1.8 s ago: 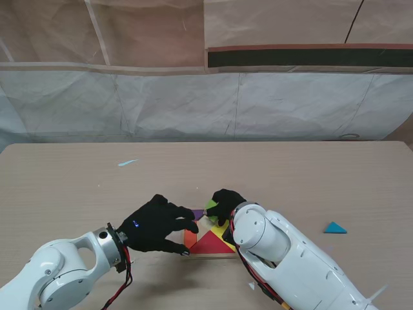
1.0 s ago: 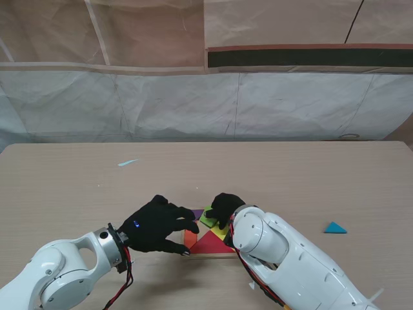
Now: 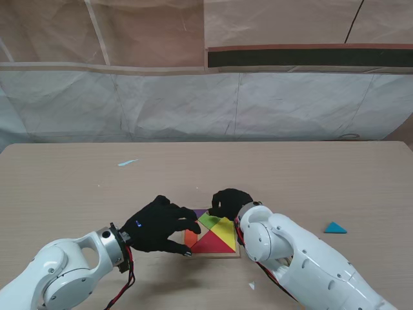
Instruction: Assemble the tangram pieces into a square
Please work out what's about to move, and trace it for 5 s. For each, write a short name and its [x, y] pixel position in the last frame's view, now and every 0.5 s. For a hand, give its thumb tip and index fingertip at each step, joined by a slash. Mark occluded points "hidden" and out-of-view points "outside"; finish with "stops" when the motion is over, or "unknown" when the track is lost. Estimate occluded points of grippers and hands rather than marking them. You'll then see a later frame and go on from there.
left hand: [190, 254]/[199, 232] [188, 253]/[198, 231] [189, 252]/[199, 230] [192, 250]/[202, 229] [195, 250]/[205, 229] [197, 249]/[207, 228] [198, 249]/[207, 229] [197, 251]/[206, 231] [199, 251]/[208, 231] stops
right hand: [208, 212]/[214, 205] [213, 199]/[218, 194] [255, 198]/[259, 181] [294, 214]/[294, 191] [309, 226]/[308, 200] [310, 233]/[310, 206] [314, 236]/[314, 209] [321, 239]/[320, 211] [326, 235]/[325, 212] [332, 231]/[329, 213] [333, 228]/[330, 213]

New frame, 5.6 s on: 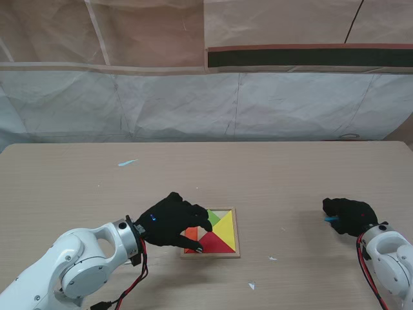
blue triangle piece: [334, 219] [332, 217] [327, 217] [313, 222] [279, 209] [251, 202] [233, 201] [230, 203] [225, 203] [222, 204] [221, 204]
left hand: [201, 251]/[210, 231] [200, 251]/[210, 231] [200, 250]/[209, 230] [199, 250]/[208, 230] [194, 250]/[203, 230] [191, 246]/[199, 226] [189, 239]/[197, 220] [192, 235]/[201, 216] [189, 232]/[198, 214] [187, 233]/[195, 214] [187, 234]/[195, 215]
right hand: [332, 223]/[328, 212] [331, 219]/[326, 212] [326, 218]/[322, 211] [310, 220]/[307, 212] [277, 205]/[274, 198] [249, 198]/[245, 192] [231, 197]/[227, 191] [227, 200]/[222, 194] [222, 200]/[216, 195] [219, 201]/[213, 198] [219, 202]/[213, 199]

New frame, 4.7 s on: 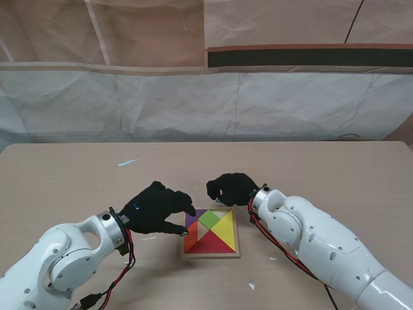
right hand: [220, 200]/[213, 197] [219, 204]/[212, 201] [218, 206]/[211, 205] [218, 208]/[211, 206] [218, 209]/[211, 207] [218, 210]/[212, 208] [217, 213]/[210, 212] [216, 216]/[209, 216] [215, 218]/[207, 215] [211, 219]/[203, 217] [210, 220]/[202, 219]

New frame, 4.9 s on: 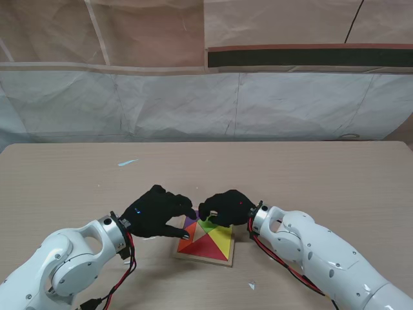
blue triangle piece: hidden [222, 225] [222, 225] [221, 220] [221, 220] [221, 219] [218, 217] stops
right hand: [210, 220]/[203, 218] [209, 222]/[202, 221] [210, 225]/[205, 215] [217, 217]/[212, 214] [223, 218]/[212, 214] [227, 223]/[213, 215] [220, 225]/[212, 217] [215, 226]/[210, 214] [217, 228]/[213, 213] [221, 226]/[211, 211] [224, 222]/[208, 208]

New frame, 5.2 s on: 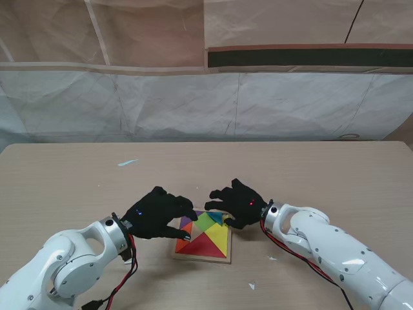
green square piece: [205, 222] [202, 222] [200, 221] [200, 221] [200, 221] [199, 220] [197, 219] stops
blue triangle piece: [216, 217] [213, 216] [212, 216] [211, 215] [210, 215] [209, 214] [206, 212] [204, 211] stops
right hand: [225, 221]/[206, 207] [219, 221]/[202, 210] [215, 224]/[206, 214] [212, 223]/[205, 210] [214, 223]/[205, 208] [214, 222]/[204, 208] [212, 220]/[202, 207] [210, 218]/[201, 206] [211, 216]/[202, 207] [212, 214]/[204, 208] [214, 215]/[207, 211]

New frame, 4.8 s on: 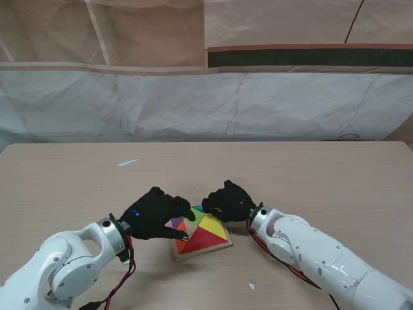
blue triangle piece: [203, 209] [204, 209] [208, 209] [212, 211] [213, 211] [213, 211] stops
right hand: [212, 212]/[205, 209] [213, 219]/[205, 209] [209, 224]/[203, 204] [212, 220]/[207, 204] [217, 215]/[203, 202] [215, 215]/[202, 203] [211, 217]/[200, 205] [207, 219]/[199, 207] [204, 214]/[197, 201] [211, 216]/[202, 201] [219, 222]/[207, 205]

